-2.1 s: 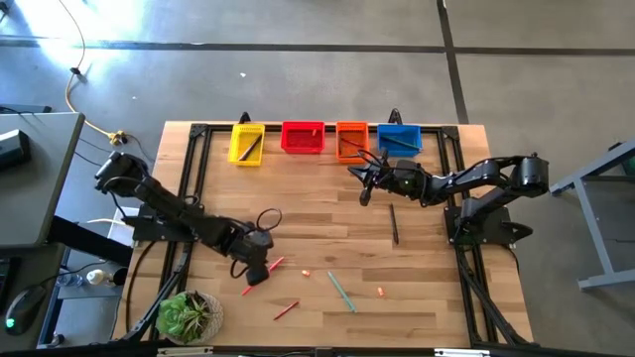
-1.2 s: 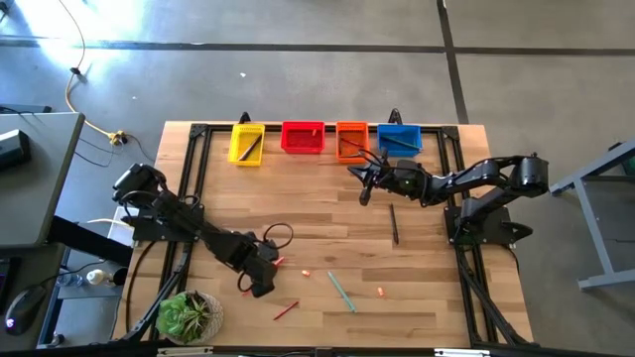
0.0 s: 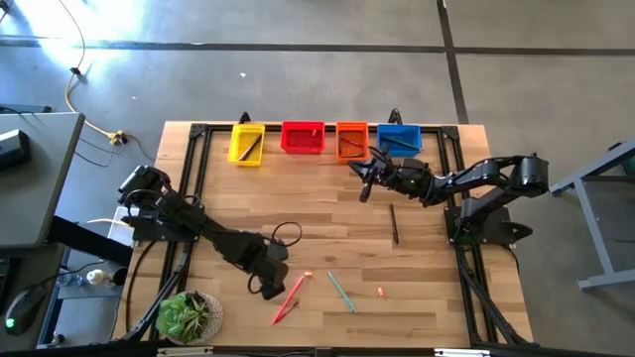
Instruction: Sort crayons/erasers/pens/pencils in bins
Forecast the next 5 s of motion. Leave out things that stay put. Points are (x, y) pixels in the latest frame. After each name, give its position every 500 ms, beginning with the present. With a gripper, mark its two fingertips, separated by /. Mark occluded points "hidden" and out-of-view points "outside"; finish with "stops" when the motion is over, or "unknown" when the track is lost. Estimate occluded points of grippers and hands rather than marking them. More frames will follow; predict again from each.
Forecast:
pink pen: (288, 299) (288, 299) (288, 299) (289, 299) hidden hidden (244, 251) (241, 248) (238, 245) (240, 241) (244, 248)
robot's left gripper: (271, 268)/(273, 273) (289, 281)/(291, 287) (297, 283)/(301, 289) (292, 285)/(296, 292) (290, 287)/(291, 289) (278, 275)/(278, 275) (276, 269)/(276, 269) (255, 235)/(255, 235) (245, 225)/(250, 231) (247, 232)/(249, 235) (261, 236)/(261, 236)
robot's right gripper: (347, 162)/(347, 162) (343, 187)/(343, 187) (346, 211)/(346, 211) (353, 227)/(353, 227) (356, 230)/(356, 230) (356, 229)/(356, 229) (353, 216)/(353, 216) (350, 212)/(350, 212) stops

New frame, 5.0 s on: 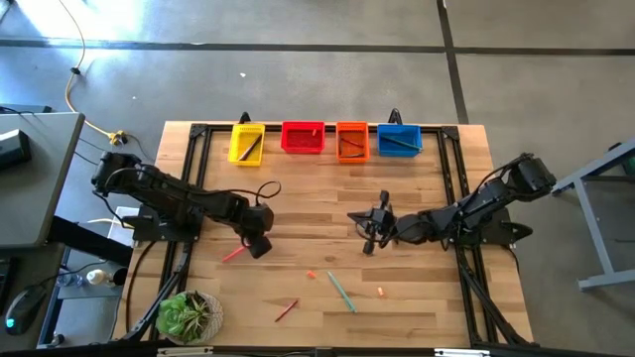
pink pen: (244, 248) (248, 243) (251, 238) (254, 234) (254, 234) (258, 235) (267, 235) (278, 236) (282, 236) stops
robot's left gripper: (261, 236)/(261, 236) (279, 234)/(279, 234) (265, 225)/(265, 226) (232, 239)/(234, 245) (233, 245)/(235, 250) (237, 244)/(238, 244) (247, 242)/(247, 242) (256, 243)/(256, 243) (260, 244)/(260, 244) stops
robot's right gripper: (347, 215)/(347, 215) (348, 210)/(348, 210) (345, 207)/(345, 207) (345, 210)/(345, 210) (345, 209)/(345, 209) (344, 208)/(344, 208) (321, 216)/(321, 216) (311, 220)/(312, 219) (313, 222)/(316, 213) (303, 236)/(301, 226) (300, 236)/(299, 233)

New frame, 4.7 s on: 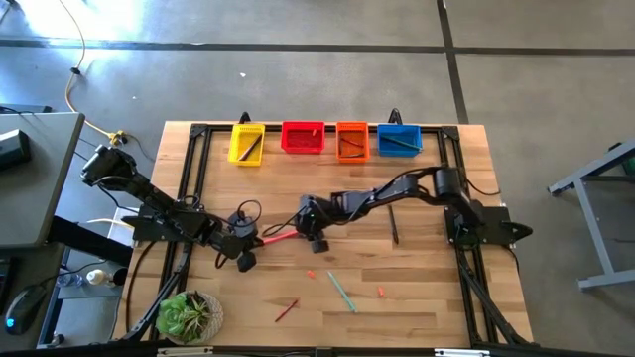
pink pen: (282, 237) (283, 237) (284, 236) (288, 234) (294, 215) (328, 189) (369, 162) (402, 141) stops
robot's left gripper: (261, 242)/(261, 242) (263, 241)/(264, 244) (262, 236)/(263, 245) (261, 229)/(261, 235) (259, 227)/(259, 230) (259, 228)/(259, 229) (260, 229)/(259, 229) stops
robot's right gripper: (300, 237)/(298, 229) (301, 235)/(301, 234) (301, 235)/(301, 234) (301, 233)/(301, 232) (308, 217)/(308, 217) (354, 169)/(354, 169) (412, 148)/(412, 148) (410, 144)/(411, 143) (402, 149)/(408, 142) (391, 202)/(392, 201) (393, 228)/(400, 227)

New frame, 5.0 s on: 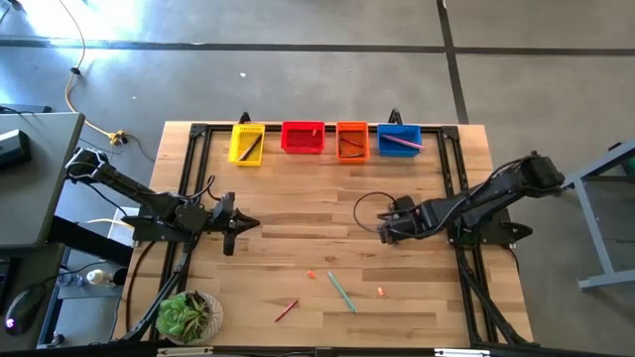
black pen: (394, 224) hidden hidden hidden (294, 209) (286, 208) (278, 208) (272, 204) (272, 183) (260, 152) hidden
robot's left gripper: (260, 224)/(260, 224) (260, 224)/(260, 224) (262, 217)/(262, 219) (262, 202)/(261, 209) (261, 202)/(258, 209) (260, 200)/(257, 210) (272, 196)/(269, 210) (273, 200)/(273, 201) (282, 177)/(282, 178) (266, 137)/(267, 138) (261, 131)/(261, 131)
robot's right gripper: (393, 228)/(400, 227) (392, 228)/(394, 227) (365, 229)/(366, 229) (329, 210)/(329, 209) (290, 217)/(290, 216) (276, 212)/(277, 211) (276, 209)/(276, 209) (276, 212)/(276, 207) (279, 211)/(282, 198) (286, 211)/(287, 207) (286, 211)/(286, 211)

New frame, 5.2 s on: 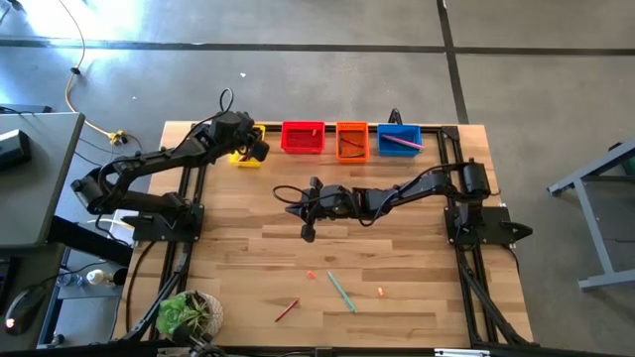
teal pen: (341, 292) (341, 292) (341, 292) hidden hidden hidden hidden hidden (297, 205) (286, 197) (285, 194)
robot's left gripper: (261, 130)/(261, 131) (259, 129)/(263, 132) (274, 152)/(274, 153) (275, 194)/(275, 194) (275, 207)/(275, 207) (278, 208)/(278, 208) (277, 200)/(277, 200) (273, 175)/(273, 175) (274, 182)/(274, 186) (276, 182)/(276, 192) (286, 181)/(286, 191)
robot's right gripper: (286, 210)/(286, 210) (287, 211)/(287, 211) (320, 235)/(320, 235) (346, 278)/(346, 277) (341, 302)/(349, 295) (344, 293)/(345, 292) (324, 267)/(324, 266) (307, 231)/(307, 231) (298, 207)/(298, 207) (287, 199)/(287, 199) (287, 195)/(287, 195)

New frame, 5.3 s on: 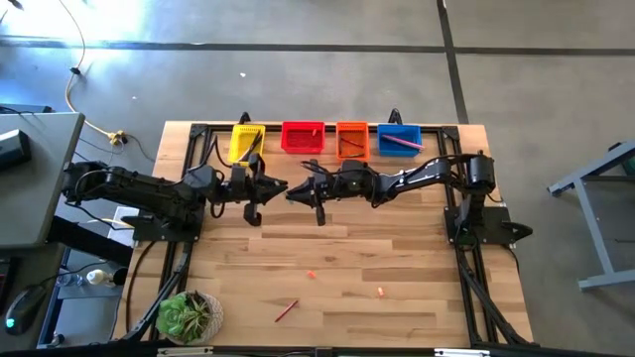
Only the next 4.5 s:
teal pen: (285, 191) (278, 175) (271, 158) (264, 145) (256, 147) (248, 149) (248, 149) hidden (249, 148) (249, 148)
robot's left gripper: (288, 184)/(288, 187) (288, 180)/(288, 181) (284, 164)/(284, 164) (265, 133)/(265, 134) (251, 126)/(252, 126) (247, 129)/(248, 130) (250, 131)/(255, 134) (272, 147)/(273, 148) (279, 196)/(279, 196) (278, 215)/(278, 215)
robot's right gripper: (287, 196)/(287, 195) (287, 197)/(287, 187) (289, 195)/(291, 181) (291, 198)/(293, 186) (292, 195)/(292, 195) (292, 197)/(292, 196) (292, 197)/(292, 197) (309, 224)/(309, 224) (361, 275)/(362, 272) (380, 299)/(387, 291)

